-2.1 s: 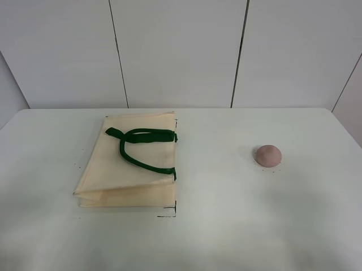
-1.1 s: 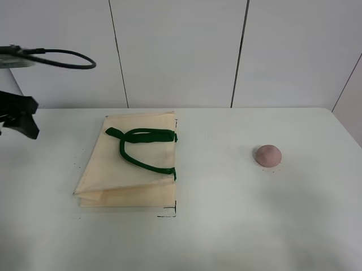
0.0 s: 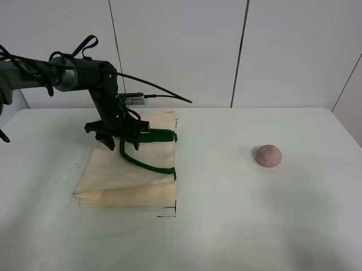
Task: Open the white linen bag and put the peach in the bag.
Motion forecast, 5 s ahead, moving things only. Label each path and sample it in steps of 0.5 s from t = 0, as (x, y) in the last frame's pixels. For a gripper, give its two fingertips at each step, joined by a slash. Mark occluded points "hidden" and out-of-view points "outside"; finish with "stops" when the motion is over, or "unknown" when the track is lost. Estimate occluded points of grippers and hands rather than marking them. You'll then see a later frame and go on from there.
white linen bag with green handles: (133, 161) (133, 162) (133, 162) (131, 162) (129, 152) (129, 144) (133, 144) stops
pink peach: (268, 156) (268, 156) (268, 156) (268, 156) (268, 156) (268, 156) (268, 156) (268, 156) (268, 156) (269, 149) (251, 103)
left gripper: (113, 150)/(137, 150) (113, 156)/(135, 155) (120, 157)/(130, 157) (125, 119)/(129, 119) (119, 63)/(123, 63) (112, 40)/(117, 40) stops
right gripper: outside outside outside outside outside outside (294, 143)/(341, 142) (272, 150)/(311, 148) (256, 158)/(284, 154) (263, 152)/(273, 147) (245, 105)/(255, 99)

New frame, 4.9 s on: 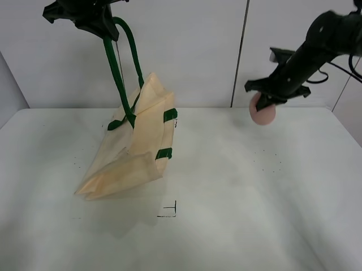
pink peach: (262, 109) (194, 89) (146, 128) (144, 130) (139, 144) stops
left gripper: (113, 40)/(117, 41) (109, 36)/(114, 37) (106, 33)/(111, 33) (106, 33)/(111, 33) (106, 33)/(111, 34) (106, 33)/(111, 34) (106, 33)/(111, 34) (106, 33)/(111, 34) (106, 33)/(111, 34) (106, 33)/(111, 34) (110, 47)/(115, 48)
right gripper: (257, 111)/(267, 105) (186, 91)/(196, 86) (131, 125)/(140, 128) (130, 132)/(142, 131) (159, 134)/(189, 122) (216, 119)/(248, 115) (249, 115)/(284, 114) (292, 146)/(320, 146) (350, 223)/(356, 223) outside outside

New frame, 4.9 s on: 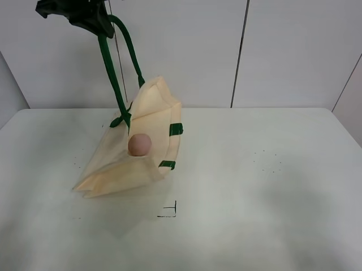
white linen bag with green handles: (136, 145) (138, 158) stops
left gripper: (107, 37)/(112, 38) (125, 99)/(130, 99) (124, 132)/(139, 131) (108, 129)/(132, 128) (75, 128)/(100, 126) (36, 129)/(66, 126) outside outside outside outside outside

